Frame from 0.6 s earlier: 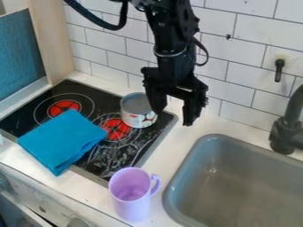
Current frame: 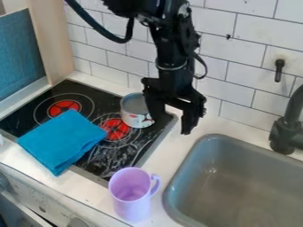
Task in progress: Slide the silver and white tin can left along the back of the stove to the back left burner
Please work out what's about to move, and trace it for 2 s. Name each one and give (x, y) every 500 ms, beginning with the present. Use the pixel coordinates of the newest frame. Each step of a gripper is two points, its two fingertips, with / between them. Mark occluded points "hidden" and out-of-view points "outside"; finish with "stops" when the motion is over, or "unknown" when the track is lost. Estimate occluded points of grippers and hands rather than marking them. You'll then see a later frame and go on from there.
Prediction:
silver and white tin can: (139, 110) (139, 110) (139, 110) (112, 103) (84, 93)
black robot gripper: (158, 121)/(186, 133) (169, 121)/(197, 131) (160, 120)/(187, 128) (129, 115)/(156, 120) (92, 106)/(120, 111)

